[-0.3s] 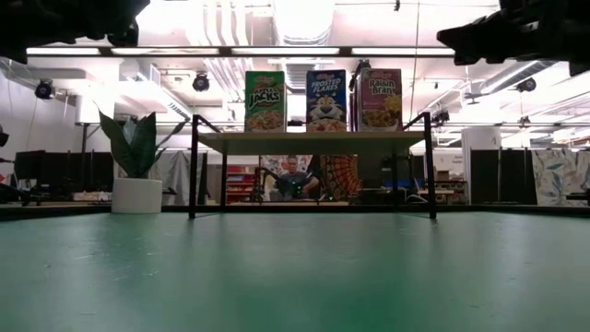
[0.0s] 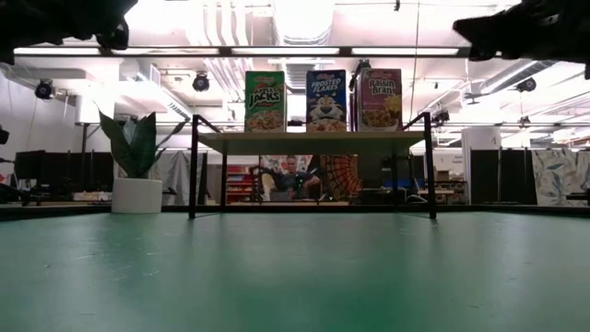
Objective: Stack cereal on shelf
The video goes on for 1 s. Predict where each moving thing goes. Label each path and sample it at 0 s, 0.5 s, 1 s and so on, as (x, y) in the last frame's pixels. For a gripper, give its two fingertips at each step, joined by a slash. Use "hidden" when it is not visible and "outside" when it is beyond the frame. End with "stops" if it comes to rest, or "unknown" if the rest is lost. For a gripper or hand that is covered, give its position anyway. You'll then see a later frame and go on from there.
robot's left gripper: (137, 1)/(137, 1) (130, 21)/(130, 21) (144, 77)/(144, 77)
robot's right gripper: (447, 33)/(447, 33) (455, 50)/(455, 50) (448, 101)/(448, 101)

